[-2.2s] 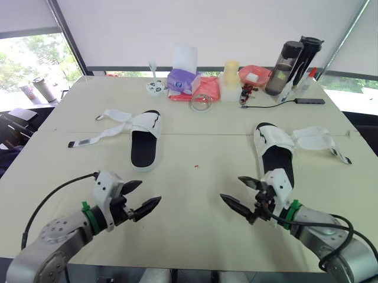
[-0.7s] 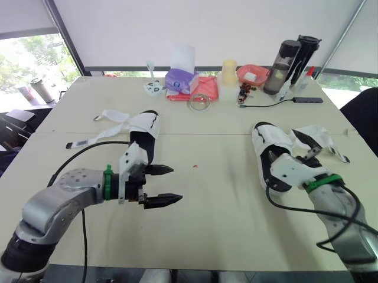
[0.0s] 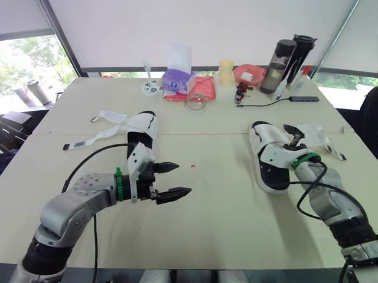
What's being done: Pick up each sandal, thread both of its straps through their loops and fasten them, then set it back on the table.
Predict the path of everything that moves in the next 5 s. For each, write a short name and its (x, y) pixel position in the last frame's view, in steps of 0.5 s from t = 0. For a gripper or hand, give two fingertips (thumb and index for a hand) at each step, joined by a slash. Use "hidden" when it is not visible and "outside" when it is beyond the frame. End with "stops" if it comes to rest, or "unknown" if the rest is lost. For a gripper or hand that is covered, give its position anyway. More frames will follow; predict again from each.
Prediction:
white sandal with black insole: (281, 152) (280, 152) (261, 159) (233, 182) (225, 202) (227, 201) (227, 201) (228, 201) (232, 202) stops
left gripper: (179, 166)/(191, 189) (178, 167)/(192, 189) (174, 169)/(186, 190) (170, 172)/(179, 192) (172, 174)/(181, 194) (173, 176)/(180, 197) (177, 180)/(179, 196) (183, 191)/(180, 192) (188, 201)/(185, 202) (191, 205)/(189, 208) (193, 204)/(191, 207)
right gripper: (284, 125)/(273, 147) (273, 126)/(270, 141) (245, 140)/(248, 149) (210, 172)/(214, 177) (200, 194)/(205, 199) (211, 184)/(215, 198) (242, 170)/(237, 196) (273, 152)/(252, 169) (238, 145)/(243, 151) (230, 136)/(240, 152) (230, 145)/(235, 152)

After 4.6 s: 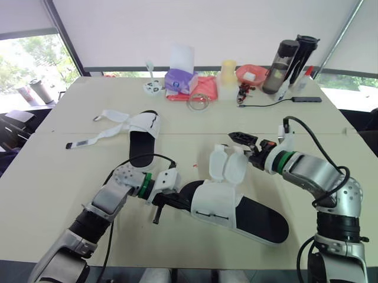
white sandal with black insole: (232, 203) (232, 202) (233, 201) (235, 204) (236, 205) (236, 205) (236, 205) (238, 203) (237, 196) stops
left gripper: (192, 206)/(190, 209) (193, 204)/(191, 207) (194, 203)/(193, 206) (196, 202)/(194, 205) (197, 201)/(195, 204) (197, 201)/(195, 204) (197, 202)/(196, 205) (198, 202)/(196, 205) (201, 204)/(199, 207) stops
right gripper: (229, 134)/(240, 152) (230, 148)/(234, 152) (234, 147)/(237, 150) (225, 169)/(227, 172) (223, 173)/(219, 186) (227, 159)/(219, 185) (225, 159)/(232, 169) (243, 139)/(247, 147) (246, 145)/(234, 157) (263, 139)/(246, 148) (256, 143)/(241, 153)
human hand: outside (361, 114)/(358, 121) (351, 124)/(342, 116) (352, 125)/(344, 117) (352, 125)/(344, 116) (350, 122)/(340, 110) (347, 120)/(337, 108) (353, 124)/(345, 119) stops

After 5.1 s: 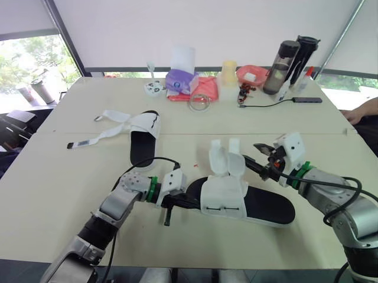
left gripper: (201, 205)/(200, 208) (201, 205)/(200, 208) (201, 205)/(200, 208) (201, 205)/(200, 208) (201, 205)/(199, 208) (201, 205)/(199, 208) (200, 206)/(198, 209) (200, 205)/(198, 208) (201, 204)/(200, 207) (204, 204)/(203, 207) (211, 196)/(209, 200)
right gripper: (253, 144)/(239, 155) (242, 154)/(236, 158) (237, 156)/(238, 161) (232, 161)/(233, 166) (228, 153)/(230, 159) (225, 146)/(227, 151) (223, 150)/(224, 156) (224, 202)/(223, 210) (257, 211)/(246, 233) (258, 213)/(244, 230) (238, 233)/(227, 242)
human hand: (351, 123)/(346, 119) (352, 124)/(346, 119) (353, 124)/(347, 120) (352, 124)/(346, 120) (352, 124)/(346, 120) (352, 124)/(347, 120) (352, 125)/(346, 120) (351, 126)/(344, 121) (352, 128)/(346, 122) (358, 130)/(351, 124) (360, 131)/(354, 125)

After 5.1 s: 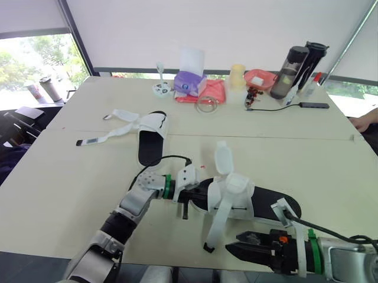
white sandal with black insole: (242, 198) (248, 198) (248, 198) (247, 197) (249, 198) (249, 199) (250, 200) (250, 200) (250, 200) (249, 197) (248, 191)
left gripper: (213, 194)/(211, 198) (219, 187)/(217, 192) (219, 187)/(217, 192) (216, 185)/(214, 189) (219, 186)/(217, 190) (219, 186)/(217, 190) (220, 186)/(218, 190) stops
right gripper: (236, 237)/(225, 246) (234, 224)/(221, 232) (223, 226)/(211, 232) (226, 212)/(223, 213) (246, 178)/(243, 179) (248, 186)/(245, 188) (250, 194)/(247, 196) (255, 200)/(251, 209) (260, 207)/(255, 222) (260, 210)/(254, 229) (253, 209)/(244, 228)
human hand: (360, 131)/(354, 126) (367, 137)/(361, 130) (367, 136)/(361, 130) outside outside outside outside outside outside outside outside

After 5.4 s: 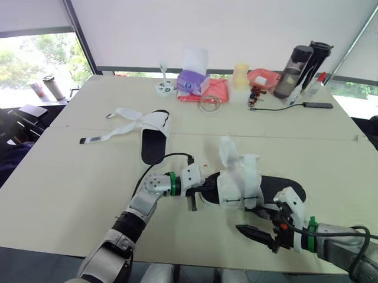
right gripper: (247, 208)/(236, 226) (253, 203)/(240, 212) (249, 211)/(244, 217) (248, 225)/(246, 229) (248, 235)/(246, 239) (253, 254)/(251, 258) (253, 237)/(251, 241) (239, 179)/(238, 182) (250, 152)/(240, 158) (252, 150)/(239, 156) (246, 152)/(242, 155)

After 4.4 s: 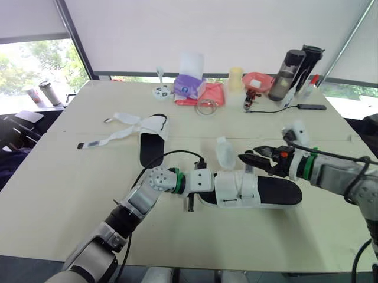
left gripper: (229, 183)/(227, 188) (229, 182)/(227, 187) (229, 182)/(227, 187) (228, 181)/(227, 186) (228, 180)/(226, 185) (228, 180)/(226, 185) (228, 180)/(227, 184) (228, 179)/(226, 183) (227, 178)/(225, 183) stops
right gripper: (253, 149)/(238, 156) (245, 152)/(241, 156) (248, 150)/(246, 153) (245, 148)/(243, 151) (241, 146)/(240, 149) (242, 154)/(240, 157) (244, 157)/(243, 161) (235, 139)/(242, 146) (220, 136)/(228, 142) (217, 139)/(220, 141) (221, 147)/(218, 150)
human hand: outside outside outside outside outside outside (376, 142)/(373, 137) (374, 141)/(371, 136) (373, 142)/(369, 136) (372, 142)/(368, 137) (370, 140)/(366, 136)

